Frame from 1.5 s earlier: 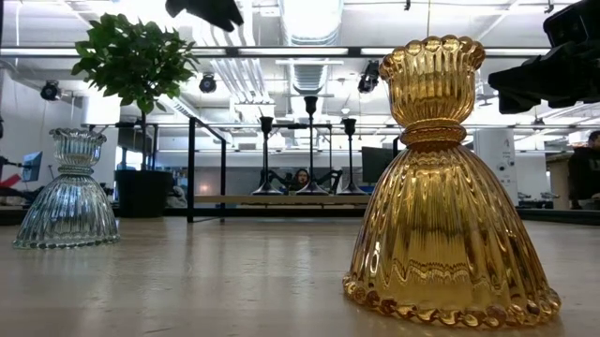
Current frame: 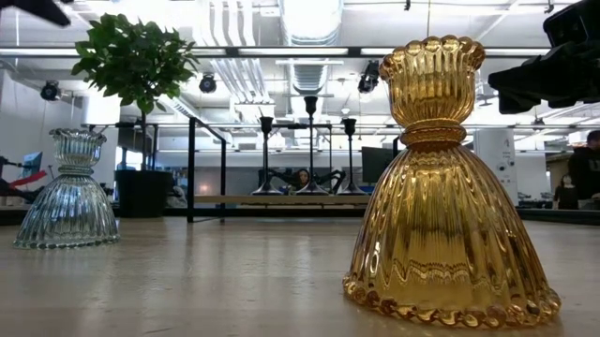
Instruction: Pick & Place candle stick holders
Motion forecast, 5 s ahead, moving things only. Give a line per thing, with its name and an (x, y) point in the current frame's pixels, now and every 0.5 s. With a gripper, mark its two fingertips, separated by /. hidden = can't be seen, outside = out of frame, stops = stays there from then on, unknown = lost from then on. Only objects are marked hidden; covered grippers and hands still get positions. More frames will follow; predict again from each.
pale green glass candlestick holder: (70, 189) (70, 189) (70, 189) (70, 189) (70, 189) (72, 190) (78, 191) (80, 186) (88, 174) (98, 180) (131, 173)
robot's left gripper: (58, 0)/outside outside outside (7, 169)/outside (58, 163)/(38, 140) (78, 151)/(57, 125) (96, 157)/(80, 131) (96, 152)/(85, 135) (108, 144)/(102, 131) (116, 152)/(112, 141) (141, 148)/(142, 142)

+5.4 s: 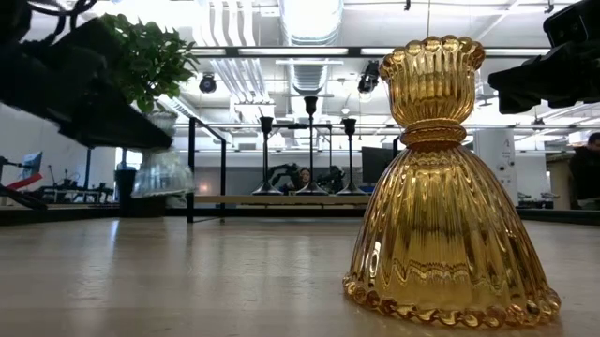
pale green glass candlestick holder: (162, 155) (224, 168) (266, 145) (259, 149) (258, 149) (272, 134) (289, 141) (293, 153) (283, 156) (268, 159) (254, 164)
robot's left gripper: (168, 129)/(172, 123) (229, 140)/(240, 138) (264, 126)/(278, 123) (256, 135)/(270, 133) (249, 140)/(262, 138) (263, 111)/(277, 107) (298, 126)/(312, 125) (287, 137)/(300, 135) (274, 139)/(288, 138) (257, 143)/(271, 143) (246, 150)/(260, 151)

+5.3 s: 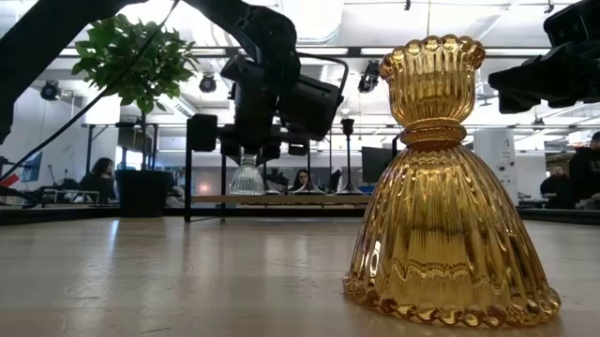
pale green glass candlestick holder: (247, 169) (240, 169) (234, 169) (232, 169) (233, 169) (233, 169) (233, 170) (234, 171) stops
robot's left gripper: (241, 156)/(254, 157) (235, 152)/(249, 153) (227, 158)/(240, 159) (226, 159)/(241, 159) (225, 159)/(241, 159) (224, 157)/(240, 158) (224, 156)/(243, 156) (222, 155)/(247, 156) (227, 149)/(251, 152) (225, 137)/(249, 143) (238, 115)/(262, 121)

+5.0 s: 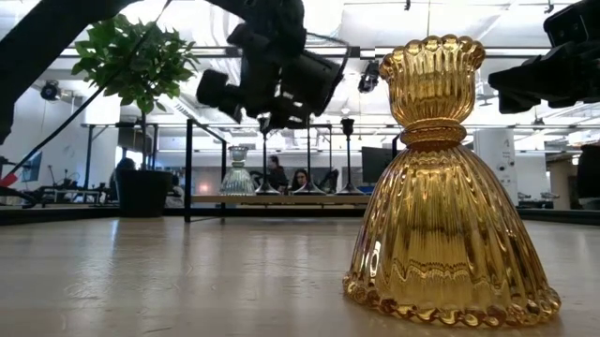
amber glass candlestick holder: (443, 187) (443, 187) (443, 187) (443, 187) (443, 187) (443, 187) (443, 187) (443, 187) (468, 189) (490, 190) (504, 190)
robot's left gripper: (238, 115)/(262, 121) (274, 49)/(300, 50) outside outside outside outside (240, 48)/(208, 14) (279, 23)/outside (405, 49)/(404, 7) (447, 55)/(456, 10) (478, 20)/outside

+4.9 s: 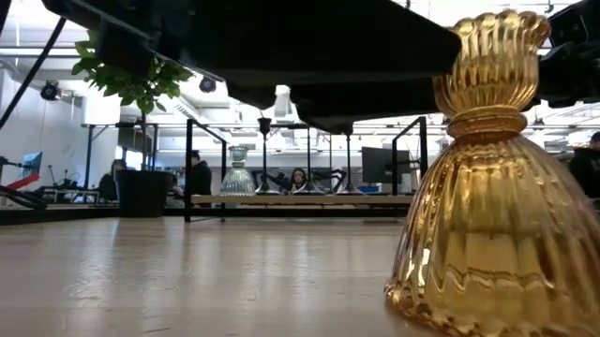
amber glass candlestick holder: (500, 190) (523, 188) (546, 187) (549, 179) (437, 148) (357, 128) (330, 128) (312, 140) (305, 162) (308, 169) (308, 169)
robot's left gripper: (478, 18)/outside outside outside outside (442, 65)/(466, 49) (339, 88)/(358, 82) (318, 105)/(334, 103) (304, 120)/(319, 118) (294, 143)/(309, 141) (302, 150)/(317, 148) (303, 151)/(317, 149)

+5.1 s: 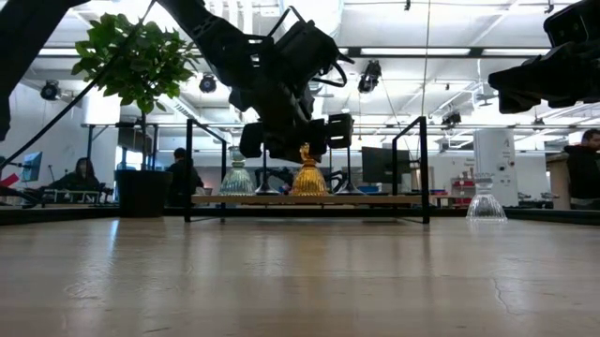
robot's left gripper: (303, 151)/(317, 149) (301, 152)/(315, 150) (299, 153)/(317, 151) (296, 152)/(317, 149) (292, 153)/(322, 149) (294, 150)/(324, 148) (292, 109)/(325, 102) (231, 37)/(240, 16) (168, 54)/(164, 47) (137, 86)/(137, 85) (135, 92)/(134, 91)

